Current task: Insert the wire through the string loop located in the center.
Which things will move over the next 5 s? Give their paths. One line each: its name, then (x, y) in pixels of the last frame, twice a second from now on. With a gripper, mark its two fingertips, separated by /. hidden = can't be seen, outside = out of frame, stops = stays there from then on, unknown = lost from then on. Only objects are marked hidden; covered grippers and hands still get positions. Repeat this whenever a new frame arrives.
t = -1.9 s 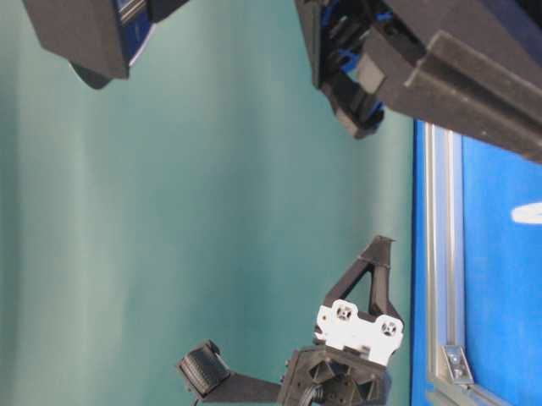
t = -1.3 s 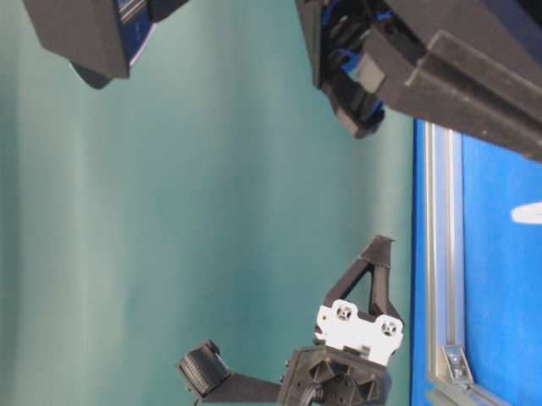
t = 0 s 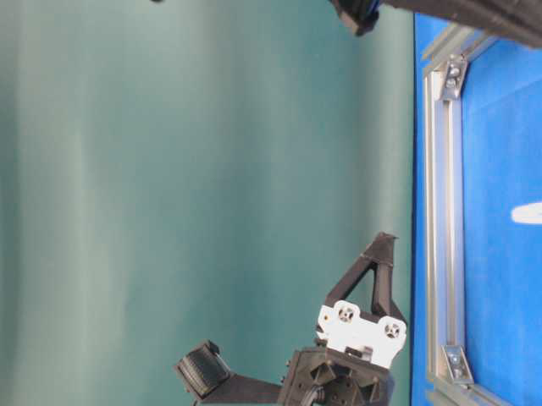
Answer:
black USB wire: hidden (524, 147) (525, 147) (525, 146) (525, 146) (525, 147) (526, 159) (537, 192) (539, 217) (540, 227) (540, 227)
left gripper: (384, 233)/(390, 235) (385, 233)/(391, 235) (386, 233)/(392, 235) (386, 233)/(392, 234) (387, 233)/(393, 234) (387, 233)/(393, 234) (387, 233)/(393, 235) (385, 234)/(391, 236) (386, 234)/(392, 237) (400, 237)/(407, 239) (443, 255)/(453, 259)
right gripper: outside (511, 77)/(525, 69) (511, 77)/(525, 69) (511, 76)/(526, 69) (511, 76)/(526, 69) (511, 77)/(525, 70) (512, 96)/(527, 89) (532, 164)/(540, 158) (535, 191)/(540, 185) (537, 202)/(540, 196) (537, 202)/(540, 196)

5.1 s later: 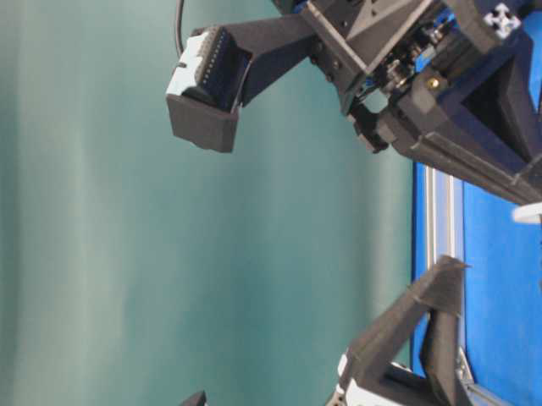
left gripper: (449, 258)/(459, 262) (485, 275)/(498, 281) (498, 283)/(512, 290) (494, 279)/(530, 301) (485, 273)/(538, 305) (502, 271)/(540, 304) (537, 268)/(540, 298) (540, 268)/(540, 297) (540, 268)/(540, 296) (540, 271)/(540, 289) (540, 275)/(540, 281)

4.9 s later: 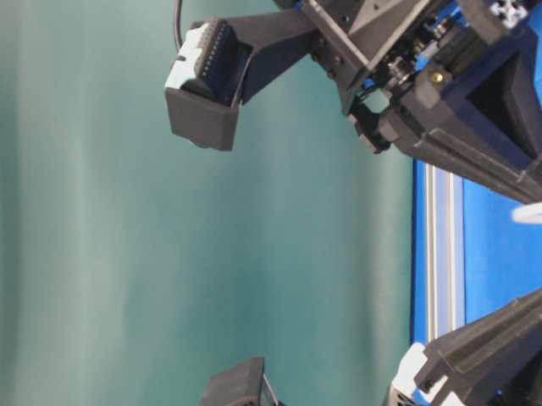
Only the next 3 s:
black USB wire: hidden hidden hidden hidden (531, 349) (533, 376) hidden
right gripper: (539, 201)/(540, 195) (537, 200)/(540, 182) (534, 197)/(540, 165) stops

